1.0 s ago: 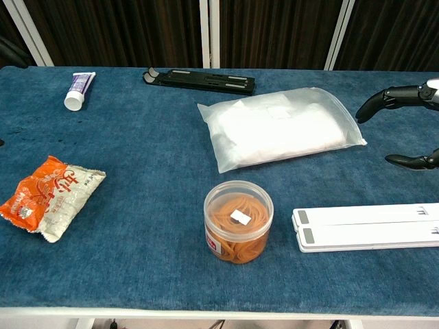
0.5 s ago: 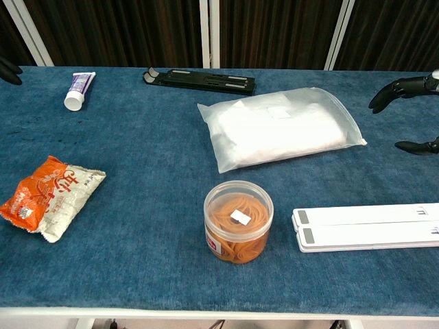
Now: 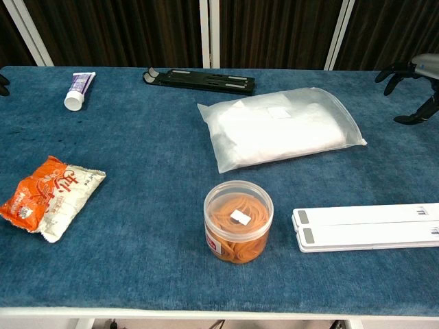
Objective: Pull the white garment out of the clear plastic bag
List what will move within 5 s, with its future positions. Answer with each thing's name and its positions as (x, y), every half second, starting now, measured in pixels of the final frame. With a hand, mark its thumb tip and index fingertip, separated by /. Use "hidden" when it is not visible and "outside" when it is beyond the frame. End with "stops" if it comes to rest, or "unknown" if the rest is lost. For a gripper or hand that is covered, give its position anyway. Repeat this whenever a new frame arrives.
clear plastic bag: (278, 128) (274, 128) (245, 141) (239, 143) (239, 143) (231, 141) (209, 139) (186, 142) (185, 141) (229, 135) (242, 136)
white garment: (276, 131) (274, 130) (241, 142) (235, 144) (235, 144) (227, 143) (205, 141) (181, 144) (180, 143) (226, 138) (238, 138)
left robot hand: (0, 151)/(8, 94) outside outside (0, 154)/(1, 97) outside outside outside outside outside (65, 162)/(95, 113) (127, 156)/(148, 117)
right robot hand: (394, 119)/(385, 95) (328, 138)/(324, 110) (339, 142)/(324, 114) (348, 142)/(335, 120) (314, 147)/(304, 126) (294, 147)/(282, 124) (269, 142)/(258, 120) (247, 142)/(237, 122) (244, 135)/(238, 120) (291, 134)/(288, 119) (304, 138)/(302, 122)

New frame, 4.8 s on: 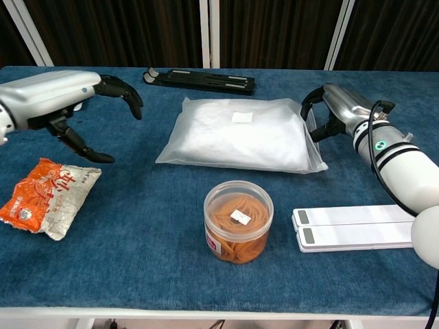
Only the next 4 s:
clear plastic bag: (244, 135) (240, 137) (238, 136) (238, 137) (228, 133) (216, 126) (187, 115) (160, 125) (159, 130)
white garment: (239, 137) (237, 138) (235, 138) (235, 138) (234, 134) (243, 129) (299, 117) (364, 117) (362, 145)
left robot hand: (113, 160)/(139, 118) (147, 149)/(162, 117) (159, 154)/(177, 123) (173, 170)/(189, 141) (159, 148)/(165, 132) (140, 131)/(138, 124) (104, 127)/(104, 120) (78, 119)/(75, 112) (48, 135)/(60, 78)
right robot hand: (305, 137)/(304, 121) (302, 141)/(299, 124) (300, 140)/(297, 123) (300, 140)/(297, 123) (300, 131)/(300, 120) (309, 115)/(310, 108) (357, 71)/(359, 64) (414, 71)/(409, 60) (425, 146)/(424, 103)

